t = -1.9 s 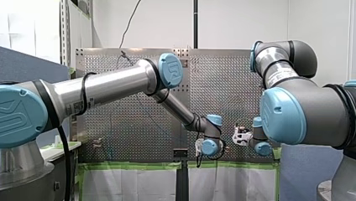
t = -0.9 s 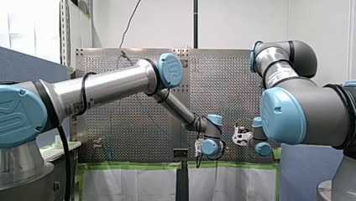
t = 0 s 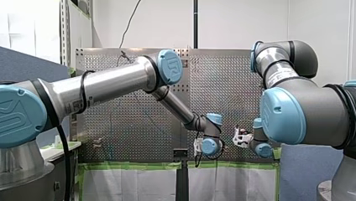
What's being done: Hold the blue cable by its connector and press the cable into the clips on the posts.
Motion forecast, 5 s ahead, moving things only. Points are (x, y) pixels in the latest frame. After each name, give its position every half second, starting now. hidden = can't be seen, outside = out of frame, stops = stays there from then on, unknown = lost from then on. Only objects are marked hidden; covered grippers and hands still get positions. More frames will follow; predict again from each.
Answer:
robot's left gripper: (221, 145) (219, 141) (218, 143) (216, 148) (216, 152) (216, 142) (219, 131) (213, 123) (212, 126) (211, 131) (213, 136)
robot's right gripper: (242, 134) (247, 140) (250, 145) (253, 149) (254, 152) (255, 151) (254, 150) stops

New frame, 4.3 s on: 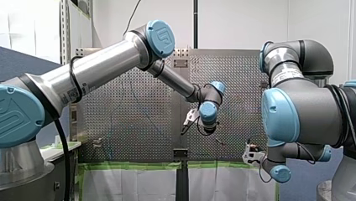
robot's left gripper: (211, 129) (212, 134) (213, 139) (218, 143) (209, 151) (210, 147) (209, 147) (207, 157) (210, 159) (207, 168) (208, 168)

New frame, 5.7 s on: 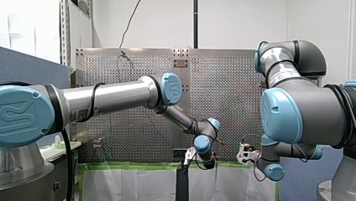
blue cable: (147, 118) (146, 117) (146, 117) (146, 117) (146, 116) (147, 116) (147, 115) (147, 115) (147, 115) (148, 114) (150, 112)
robot's left gripper: (211, 165) (210, 156) (210, 151) (212, 148) (214, 143) (215, 140) (215, 140) (216, 140) (214, 145) (214, 142) (210, 143)
robot's right gripper: (246, 150) (248, 148) (248, 145) (251, 143) (252, 141) (252, 139) (250, 139) stops

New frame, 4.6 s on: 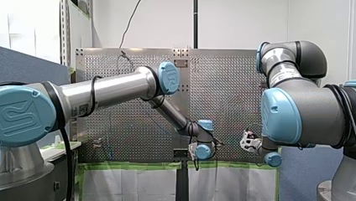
robot's left gripper: (214, 142) (210, 144) (209, 147) (209, 140) (207, 139) (211, 142) (212, 146) (217, 142) (217, 145) (219, 147) (220, 144)

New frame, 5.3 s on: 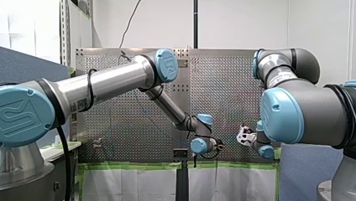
robot's left gripper: (220, 144) (221, 144) (221, 145) (222, 145) (224, 134) (215, 127) (207, 120) (203, 114) (198, 109) (191, 103) (185, 93)

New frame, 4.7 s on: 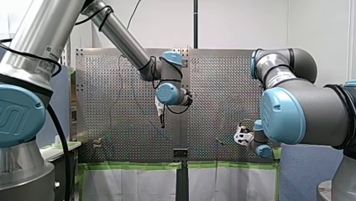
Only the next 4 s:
robot's left gripper: (189, 99) (182, 90) (177, 100) (173, 121) stops
robot's right gripper: (242, 131) (244, 127) (247, 119) (243, 107) stops

